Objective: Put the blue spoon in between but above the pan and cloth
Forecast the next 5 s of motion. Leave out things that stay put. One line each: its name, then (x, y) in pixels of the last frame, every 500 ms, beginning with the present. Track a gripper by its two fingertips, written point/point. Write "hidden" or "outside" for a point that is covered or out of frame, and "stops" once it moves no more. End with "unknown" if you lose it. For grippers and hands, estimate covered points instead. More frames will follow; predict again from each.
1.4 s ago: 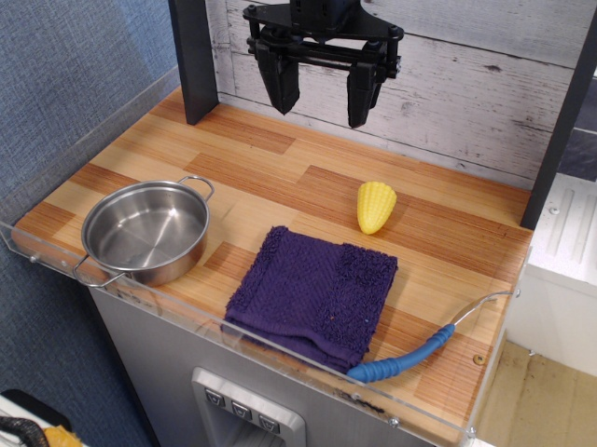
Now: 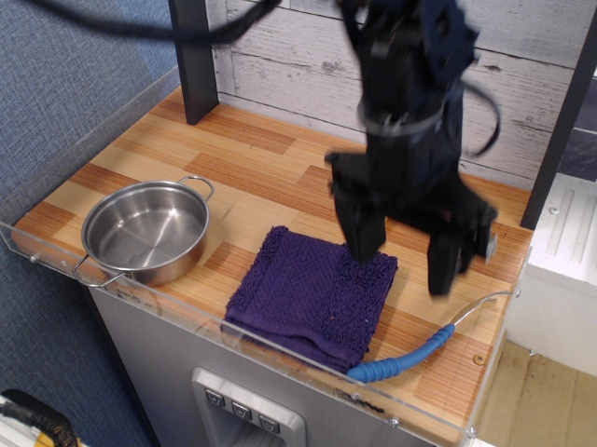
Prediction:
blue-handled fork: (429, 343) (429, 343) (429, 343) (429, 343) (427, 332) (423, 305) (418, 277) (323, 194) (264, 170) (244, 173) (251, 184)
steel pan with two handles: (145, 232) (145, 232) (145, 232) (145, 232) (145, 232) (145, 232) (145, 232) (145, 232) (145, 232) (151, 229) (181, 213)
black robot gripper: (365, 261)/(440, 295) (364, 288)/(435, 331) (375, 312)/(441, 364) (392, 339)/(456, 390) (394, 341)/(448, 384) (401, 312)/(438, 340) (408, 283)/(429, 296) (315, 200)/(334, 210) (257, 176)/(274, 184) (235, 180)/(251, 187) (240, 191)/(257, 197)

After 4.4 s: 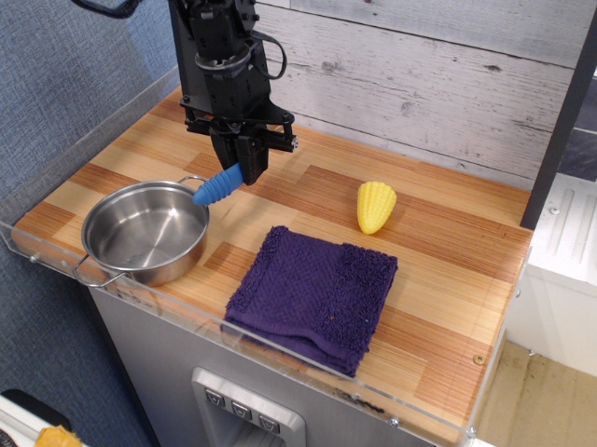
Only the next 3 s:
blue-handled fork: (243, 170) (250, 182) (259, 192) (255, 195) stops
steel pan with two handles: (145, 232) (175, 216) (165, 234) (154, 234) stops
black robot gripper: (234, 178)/(250, 184) (239, 189)/(256, 195) (250, 197)/(268, 203) (242, 203)/(264, 212) (227, 198)/(271, 208) (222, 159)/(284, 174) (247, 110)/(317, 129)

